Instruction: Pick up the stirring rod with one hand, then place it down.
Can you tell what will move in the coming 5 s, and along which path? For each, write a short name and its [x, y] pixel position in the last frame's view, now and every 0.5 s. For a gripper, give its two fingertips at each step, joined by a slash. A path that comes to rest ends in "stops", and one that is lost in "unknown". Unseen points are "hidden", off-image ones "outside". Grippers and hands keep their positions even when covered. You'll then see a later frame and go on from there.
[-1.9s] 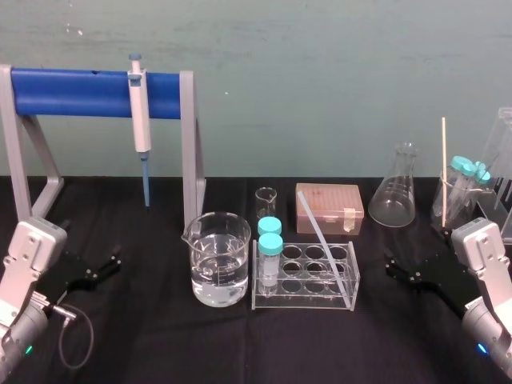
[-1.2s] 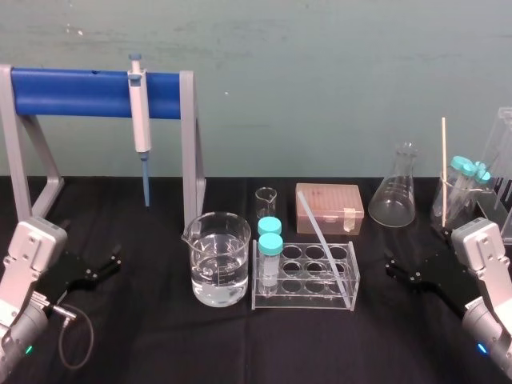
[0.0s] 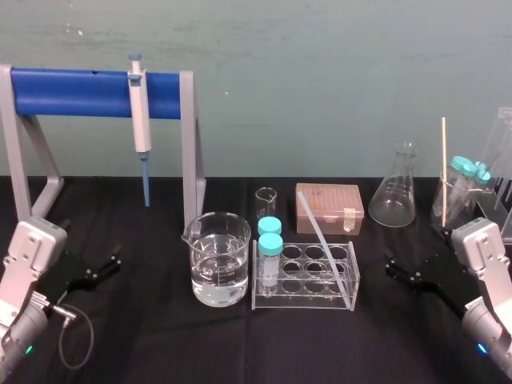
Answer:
robot's right gripper: [384, 248]/[427, 225] [379, 232]/[423, 206] [348, 218]/[386, 186] [324, 214]/[356, 184] [307, 218]/[332, 193] [293, 224]/[315, 204] [291, 225]/[312, 207] [291, 225]/[312, 207] [294, 221]/[308, 209] [301, 218]/[305, 214] [304, 213]/[306, 212]

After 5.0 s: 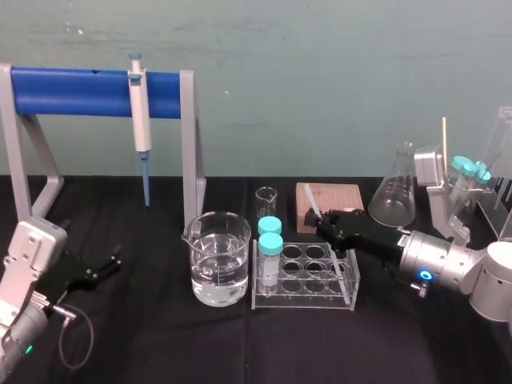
translucent white stirring rod: [328, 244] [335, 197] [361, 176] [388, 183] [393, 196] stops
robot's right gripper: [304, 213]/[306, 212] [310, 169]/[313, 167] [350, 125]/[354, 122] [376, 159]/[380, 156] [380, 163]/[384, 160] stops

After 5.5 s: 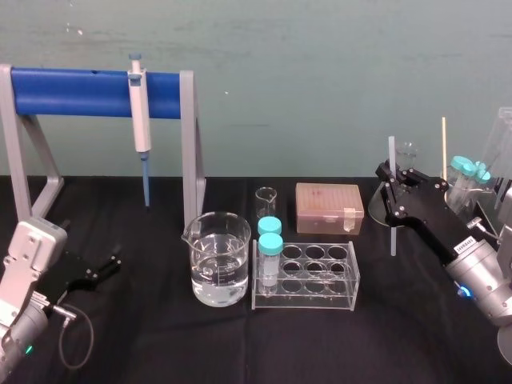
translucent white stirring rod: [393, 196] [393, 196] [388, 194] [361, 200] [335, 210] [333, 217] [331, 226] [331, 233] [331, 236] [328, 244] [326, 249]
robot's right gripper: [379, 163]/[383, 160] [379, 163]/[383, 160] [374, 162]/[378, 159] [344, 170]/[347, 167] [318, 179]/[321, 176] [316, 184]/[319, 181] [314, 197]/[317, 194] [313, 205]/[316, 203] [314, 206]/[316, 203] [307, 208]/[318, 198] [301, 213]/[324, 192]

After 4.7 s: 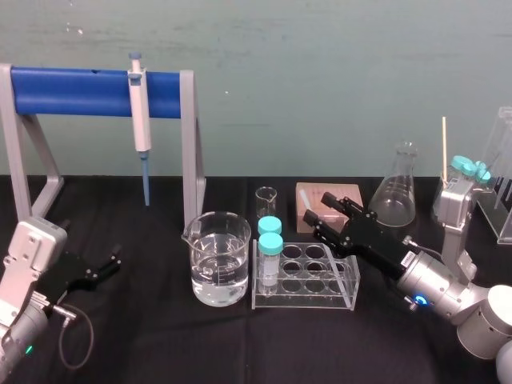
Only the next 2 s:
robot's right gripper: [304, 209]/[320, 195] [300, 215]/[326, 191] [326, 182]/[361, 161] [373, 198]/[413, 192] [370, 222]/[409, 218]

